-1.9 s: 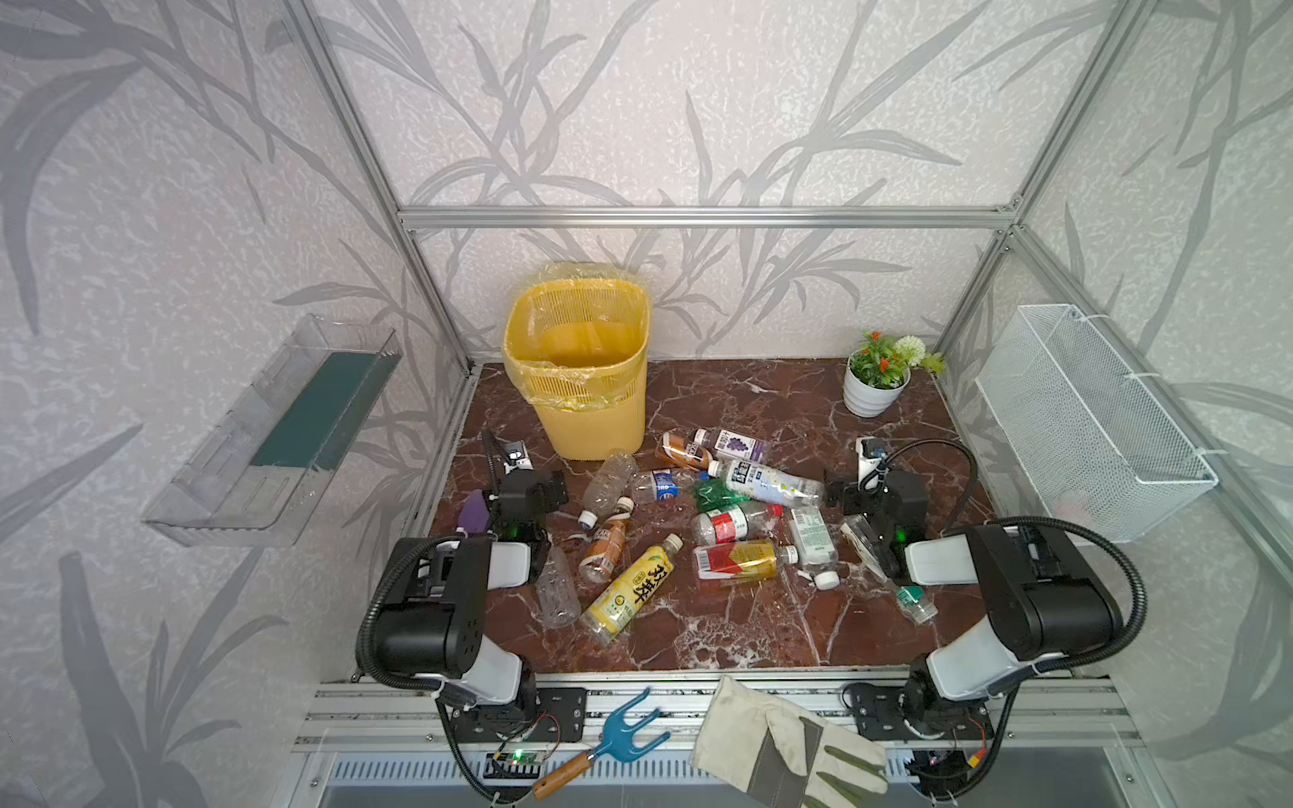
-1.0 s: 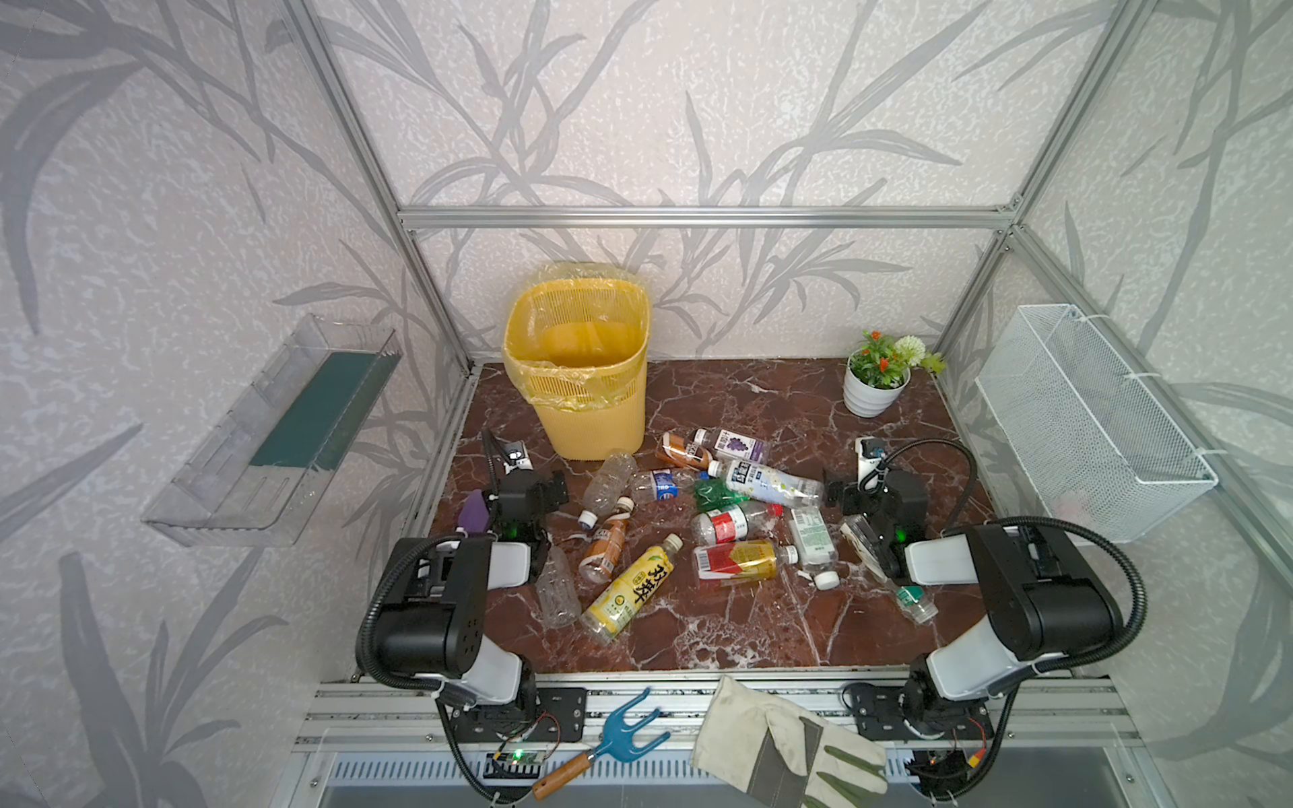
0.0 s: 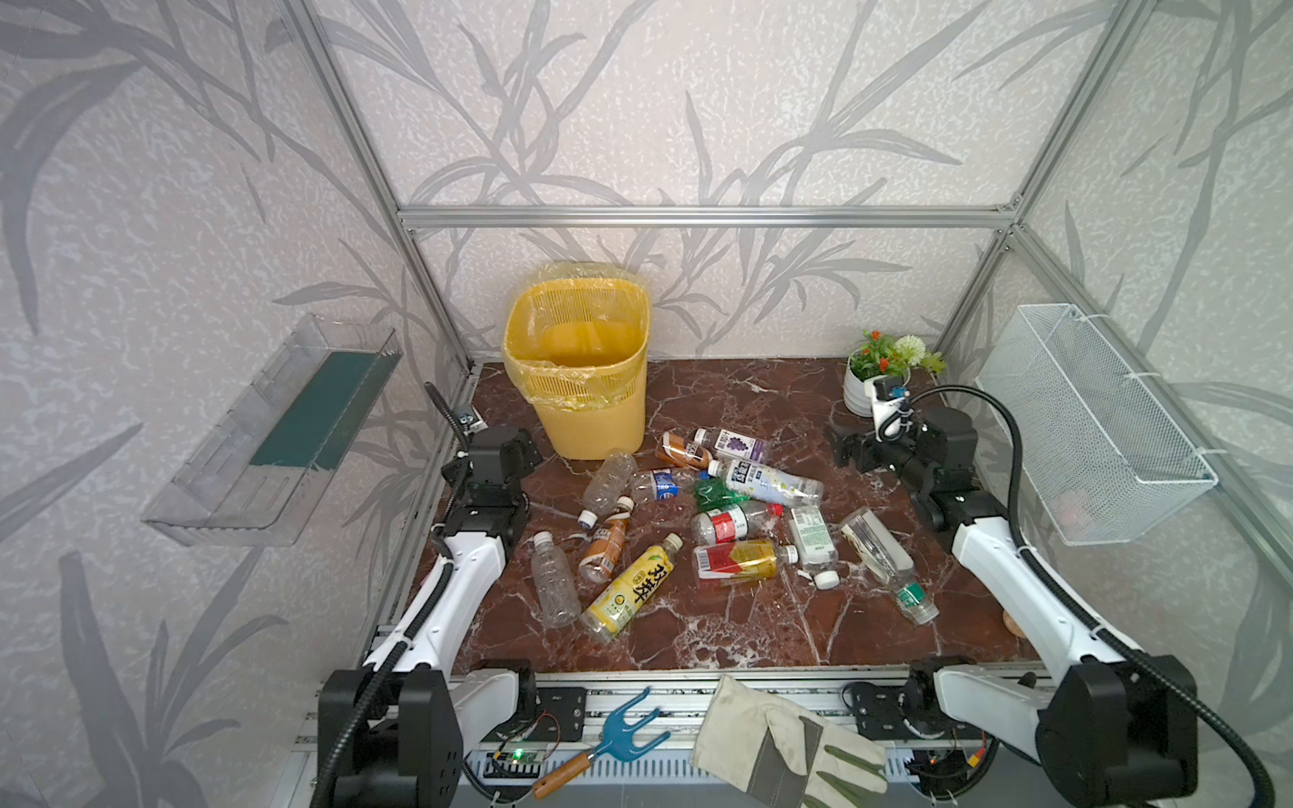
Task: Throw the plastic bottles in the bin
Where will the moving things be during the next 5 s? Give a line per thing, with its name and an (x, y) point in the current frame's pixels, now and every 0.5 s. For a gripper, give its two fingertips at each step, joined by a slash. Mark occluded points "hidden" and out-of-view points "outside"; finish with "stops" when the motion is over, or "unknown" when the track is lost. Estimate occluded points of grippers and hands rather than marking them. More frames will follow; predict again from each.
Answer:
white-label plastic bottle: (768, 483) (768, 483) (768, 483) (768, 483) (769, 475) (758, 435) (687, 391) (617, 346) (567, 346) (601, 359) hidden
robot's left gripper: (460, 458)/(512, 433) (443, 508)/(493, 471) (442, 514)/(490, 476) (443, 514)/(490, 476) (442, 515)/(490, 476) (443, 514)/(491, 475) (446, 513)/(494, 474) (448, 519)/(495, 478) (453, 527)/(498, 485) (458, 546)/(503, 501) (508, 576)/(549, 541)
robot's right gripper: (823, 426)/(870, 409) (765, 482)/(787, 450) (760, 500)/(775, 467) (757, 499)/(769, 469) (758, 494)/(768, 470) (759, 435)/(777, 412) (733, 321)/(752, 315) (622, 252)/(641, 251) (620, 267)/(659, 263) (693, 311)/(740, 287) (770, 423)/(818, 402)

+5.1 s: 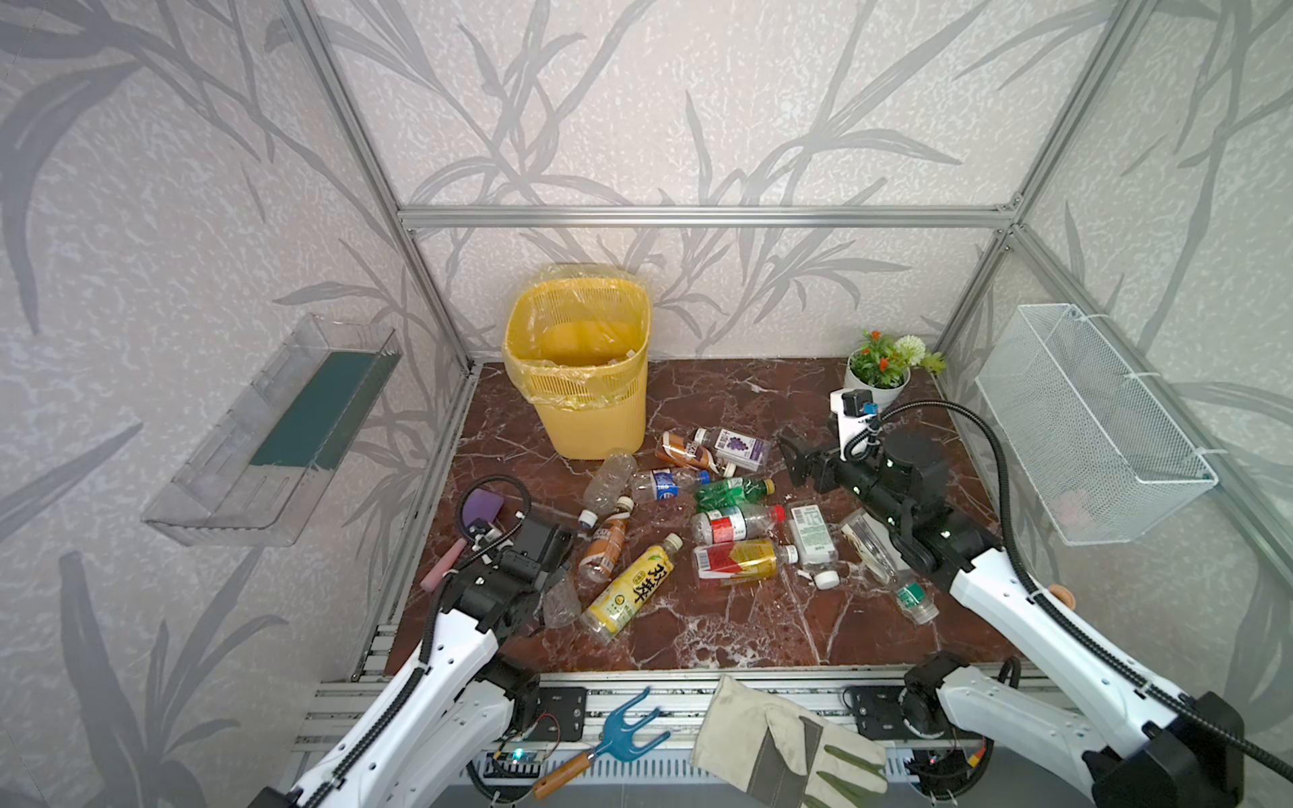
clear unlabeled bottle: (554, 580) (554, 580) (554, 580) (555, 579) (550, 565) (519, 490) (511, 442) hidden hidden hidden hidden
robot's left gripper: (511, 590)/(547, 556) (527, 597)/(562, 567) (531, 596)/(568, 569) (533, 601)/(569, 578) (535, 579)/(564, 557) (513, 513)/(545, 493) (511, 402)/(551, 388) (533, 295)/(578, 276) (538, 313)/(593, 293) (532, 348)/(595, 336) (534, 404)/(596, 395)
robot's right gripper: (778, 439)/(825, 422) (776, 446)/(821, 432) (771, 449)/(816, 436) (769, 450)/(812, 438) (765, 452)/(807, 441) (759, 457)/(800, 446) (757, 460)/(796, 449) (771, 458)/(813, 447) (796, 472)/(844, 462) (791, 485)/(837, 473) (836, 489)/(887, 482)

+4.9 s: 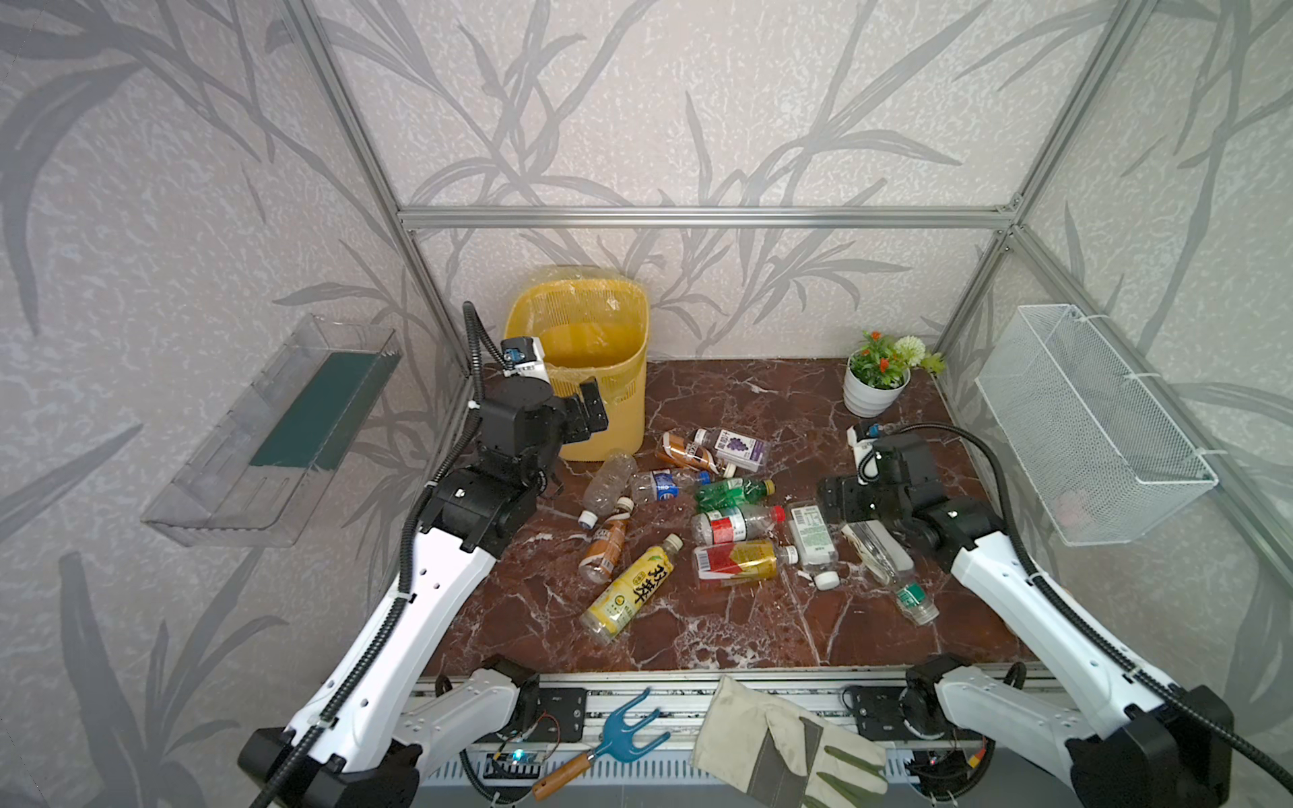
clear bottle with green band: (887, 564) (887, 564) (887, 564) (890, 565) (890, 551) (887, 523) (857, 430) (750, 365) (649, 315) (584, 350) (574, 366)
robot's left gripper: (530, 390)/(593, 380) (543, 407)/(603, 400) (541, 404)/(602, 398) (534, 401)/(596, 395) (511, 399)/(577, 390) (507, 405)/(573, 394) (497, 417)/(562, 401) (466, 460)/(525, 430) (467, 477)/(525, 447) (466, 482)/(524, 451) (485, 491)/(542, 463)
robot's right gripper: (819, 488)/(869, 482) (852, 517)/(898, 500) (856, 542)/(893, 525) (860, 550)/(895, 535) (857, 552)/(886, 542) (859, 503)/(886, 497) (838, 408)/(861, 406) (743, 342)/(759, 339) (649, 246)/(672, 245) (626, 227)/(671, 223) (684, 318)/(733, 299)

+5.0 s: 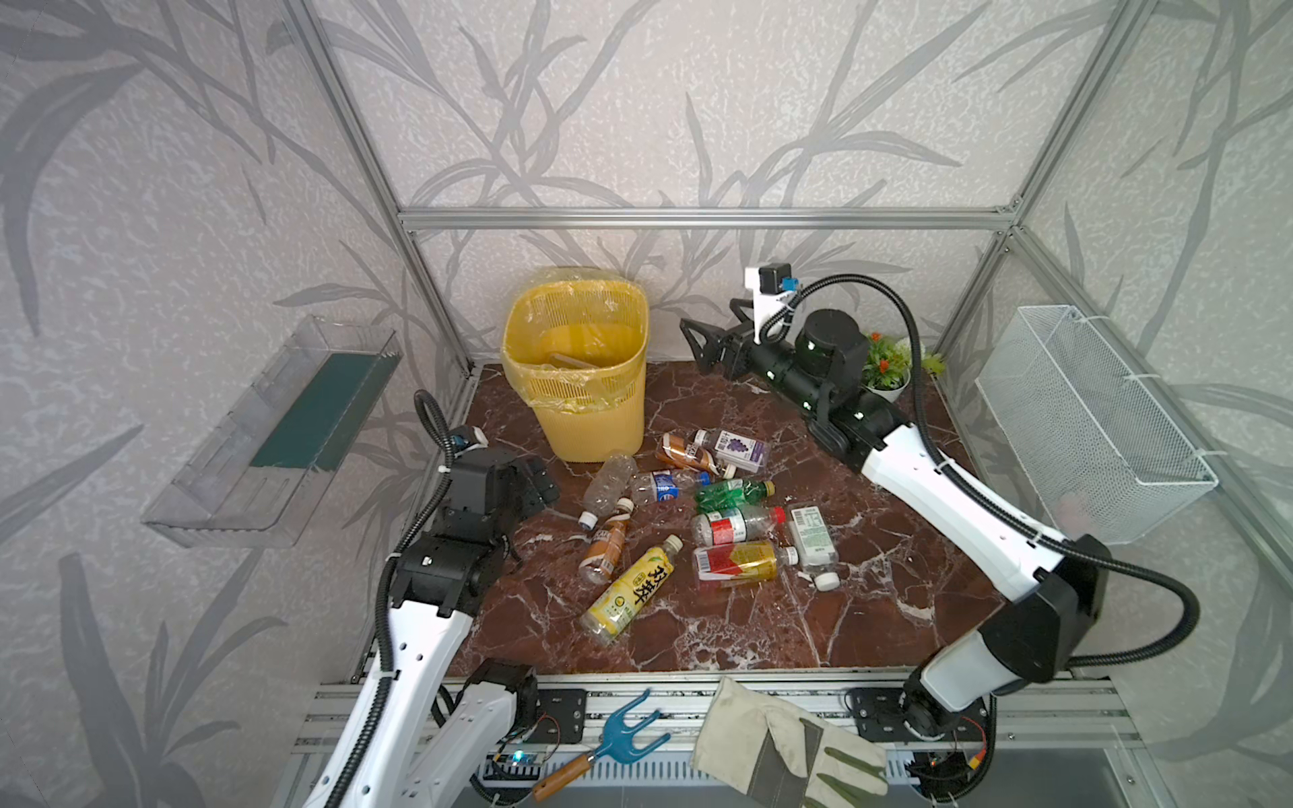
brown-label bottle: (604, 545) (604, 545) (604, 545) (604, 545) (604, 545) (609, 544) (612, 527) (606, 471) (572, 356) (586, 366) hidden
robot's left gripper: (485, 491)/(542, 463) (527, 514)/(584, 497) (560, 527)/(610, 519) (579, 535)/(623, 532) (588, 541)/(625, 541) (594, 543)/(625, 544) (601, 524)/(630, 525) (596, 483)/(628, 486) (547, 360)/(596, 368) (548, 306)/(606, 307) (519, 332)/(591, 336)
robot's right gripper: (684, 318)/(733, 299) (775, 406)/(823, 394) (805, 459)/(855, 456) (809, 471)/(859, 472) (812, 470)/(862, 473) (819, 462)/(867, 469) (823, 460)/(870, 467) (823, 458)/(866, 465) (822, 456)/(863, 463) (828, 459)/(871, 464) (828, 474)/(871, 479)

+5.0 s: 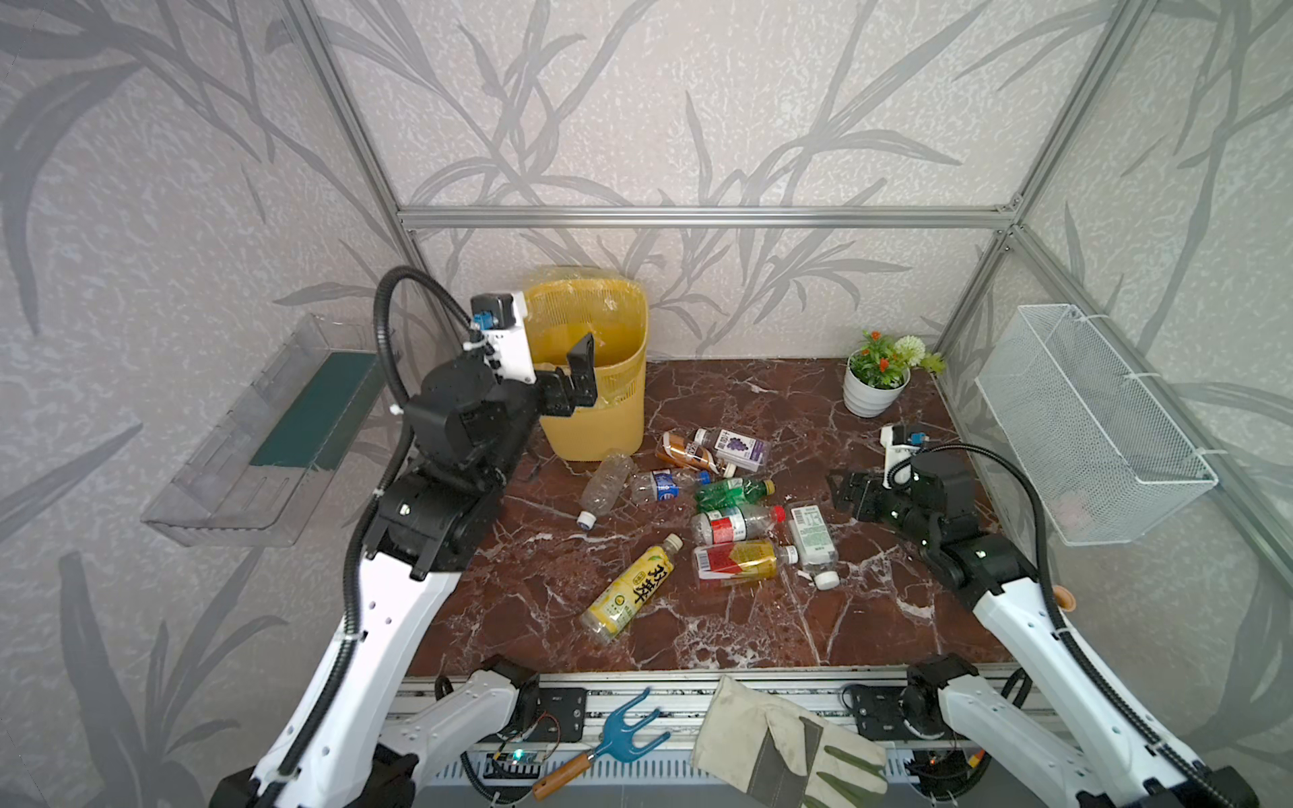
square clear white-capped bottle: (812, 543) (812, 543) (812, 543) (813, 539) (816, 519) (814, 479) (766, 402) (679, 307) hidden hidden hidden
robot's left gripper: (519, 332)/(591, 336) (512, 414)/(580, 413) (512, 451)/(575, 441) (504, 453)/(567, 439) (501, 454)/(564, 440) (502, 459)/(564, 443) (488, 483)/(548, 459) (479, 500)/(539, 472) (473, 507)/(533, 479) (498, 494)/(558, 474) (540, 495)/(597, 486)
robot's right gripper: (828, 474)/(871, 479) (797, 501)/(841, 496) (795, 532)/(838, 522) (796, 543)/(834, 533) (798, 535)/(830, 527) (795, 474)/(828, 468) (749, 396)/(775, 392) (666, 296)/(686, 297) (604, 275)/(636, 275) (652, 295)/(686, 280) (705, 402)/(738, 372)

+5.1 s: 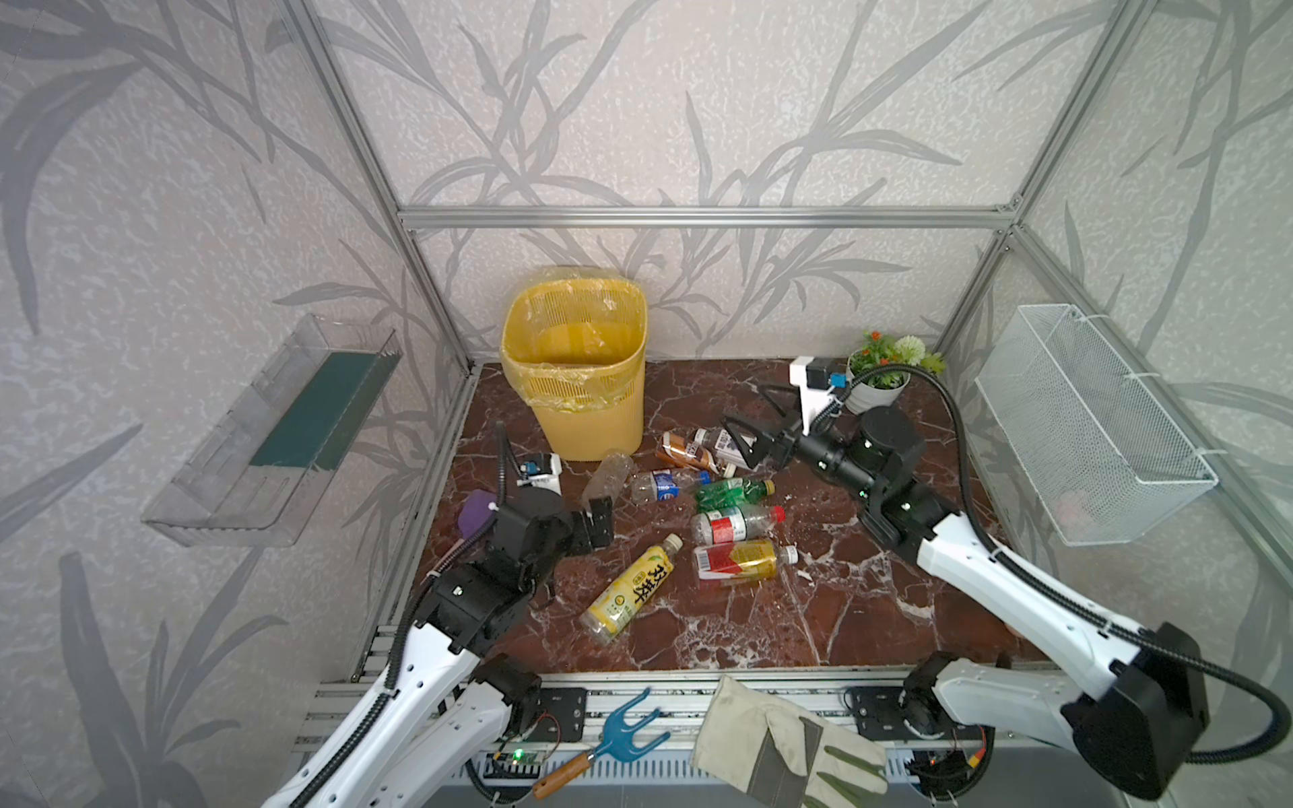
large yellow-label bottle: (632, 588) (632, 588) (632, 588) (632, 583) (632, 565) (632, 547) (619, 513) (568, 433) (527, 340) (576, 353) (592, 362)
robot's left gripper: (555, 506)/(611, 501) (603, 544)/(654, 551) (613, 577)/(661, 587) (612, 585)/(657, 597) (615, 591)/(650, 602) (624, 576)/(655, 585) (608, 514)/(642, 522) (550, 440)/(592, 444) (507, 341)/(548, 334) (525, 319)/(585, 311) (518, 344)/(587, 339)
robot's right gripper: (723, 414)/(759, 384) (760, 424)/(803, 407) (763, 420)/(804, 408) (770, 416)/(811, 406) (777, 412)/(817, 404) (783, 413)/(822, 408) (781, 415)/(819, 409) (774, 419)/(810, 413) (775, 422)/(811, 414) (801, 425)/(842, 414) (794, 450)/(835, 437)

